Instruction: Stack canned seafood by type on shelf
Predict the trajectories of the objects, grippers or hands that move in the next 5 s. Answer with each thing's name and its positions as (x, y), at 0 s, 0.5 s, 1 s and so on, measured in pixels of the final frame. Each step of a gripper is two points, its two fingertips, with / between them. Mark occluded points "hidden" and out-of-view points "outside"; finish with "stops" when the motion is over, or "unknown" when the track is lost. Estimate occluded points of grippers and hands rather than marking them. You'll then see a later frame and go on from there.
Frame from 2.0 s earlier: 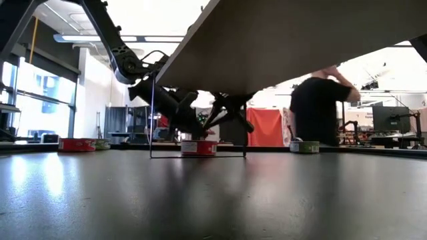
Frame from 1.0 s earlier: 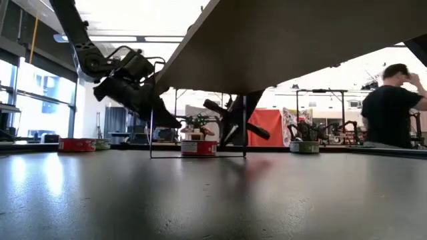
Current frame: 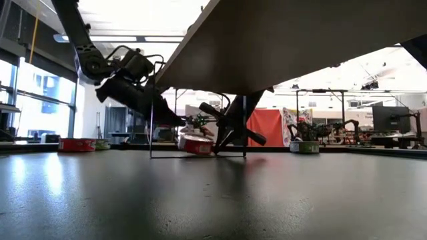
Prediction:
red seafood can: (196, 145) (197, 148) (196, 148) (193, 146) (189, 141) (200, 145) (206, 147) (206, 147) (206, 147) (205, 148) (202, 144)
left gripper: (186, 124)/(183, 122) (187, 127)/(185, 126) (189, 134)/(187, 133) (194, 138)/(191, 137) (194, 137)/(191, 136) (187, 146)/(184, 145) (185, 147)/(183, 145) (188, 139)/(186, 137) (194, 137)/(191, 136) stops
right gripper: (214, 153)/(216, 153) (213, 153)/(216, 153) (212, 151)/(214, 151) (207, 139)/(209, 140) (195, 124)/(198, 126) (183, 121)/(185, 121) (193, 118)/(195, 118) (218, 134)/(220, 134) (224, 148)/(227, 148) (221, 150)/(224, 150) (214, 134)/(217, 135)

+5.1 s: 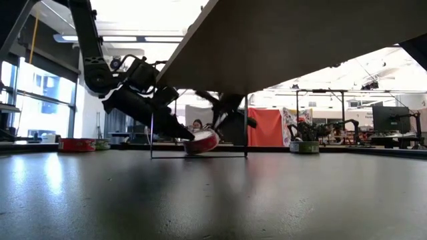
red seafood can: (201, 142) (196, 136) (214, 137) (220, 137) stops
left gripper: (195, 139)/(192, 137) (198, 146)/(195, 144) (198, 149)/(195, 148) (181, 150)/(178, 148) (159, 149)/(155, 146) (165, 126)/(162, 124) (174, 111)/(171, 109) (174, 112)/(172, 110) (173, 101)/(170, 99) (169, 83)/(165, 82) (165, 85)/(162, 83)
right gripper: (211, 129)/(214, 130) (192, 117)/(195, 118) (192, 123)/(195, 123) (204, 83)/(210, 85) (261, 95)/(272, 95) (280, 107)/(293, 117) (272, 118)/(283, 130) (261, 120)/(270, 132) outside outside outside

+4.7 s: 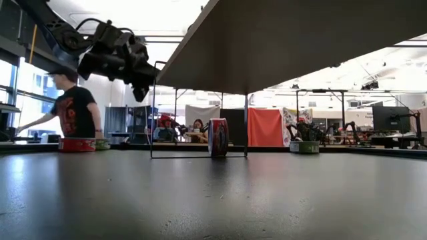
left gripper: (163, 73)/(160, 71) (166, 93)/(163, 91) (165, 98)/(165, 85) (164, 100)/(165, 88) (164, 100)/(165, 88) (164, 99)/(164, 85) (176, 62)/(178, 39) outside outside outside outside
right gripper: outside outside (203, 109)/(223, 111) (203, 128)/(225, 128) (208, 132)/(224, 132) outside outside outside outside outside outside

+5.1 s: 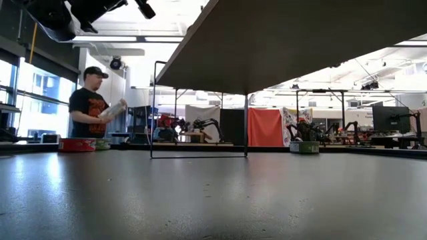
red seafood can: (77, 145) (77, 145) (77, 145) (77, 145) (77, 145) (77, 145) (84, 145) (101, 145) (151, 147) (164, 147) (166, 147)
left gripper: outside outside outside (177, 13)/(173, 13) (152, 65)/(147, 62) (103, 122)/(103, 120) (88, 138)/(97, 137) (108, 139)/(113, 137) (156, 140)/(162, 138) (163, 138)/(168, 135) (158, 134)/(161, 130)

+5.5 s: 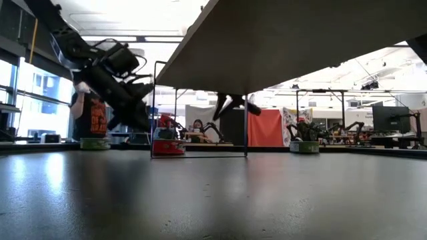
red seafood can: (169, 147) (183, 147) (187, 147) (192, 147) (197, 147) (201, 147) (197, 147) (193, 147) stops
left gripper: (153, 131)/(153, 125) (161, 147)/(163, 141) (175, 142)/(179, 138) (178, 145)/(181, 140) (180, 147)/(184, 142) (183, 148)/(186, 143) (184, 142)/(188, 138) (186, 136)/(189, 133) (181, 141)/(184, 137) (176, 145)/(179, 141) (176, 148)/(179, 144)
right gripper: (213, 120)/(216, 120) (207, 129)/(209, 129) (218, 136)/(221, 136) (218, 138)/(221, 138) (218, 140)/(220, 140) (217, 141)/(219, 141) (213, 141)/(215, 141) (209, 141)/(211, 141) (214, 145)/(217, 145) (219, 149)/(222, 149) (216, 151)/(219, 151)

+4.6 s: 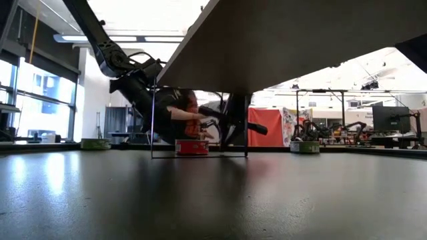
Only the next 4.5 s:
red seafood can: (192, 147) (193, 147) (194, 147) (190, 144) (183, 141) (165, 143) (157, 147) (159, 148) (166, 148) (178, 148)
left gripper: (175, 146)/(178, 142) (176, 148)/(179, 144) (177, 150)/(180, 146) (176, 149)/(179, 145) (175, 149)/(178, 145) (176, 149)/(179, 145) (160, 130)/(164, 126) (149, 123)/(153, 119) (156, 136)/(160, 132) (174, 142)/(178, 137)
right gripper: (220, 150)/(223, 150) (216, 151)/(218, 151) (211, 153)/(213, 153) (206, 148)/(209, 148) (199, 142)/(202, 142) (191, 134)/(194, 134) (190, 131)/(193, 131) (192, 131)/(194, 131) (193, 122)/(196, 122) (199, 114)/(202, 114)

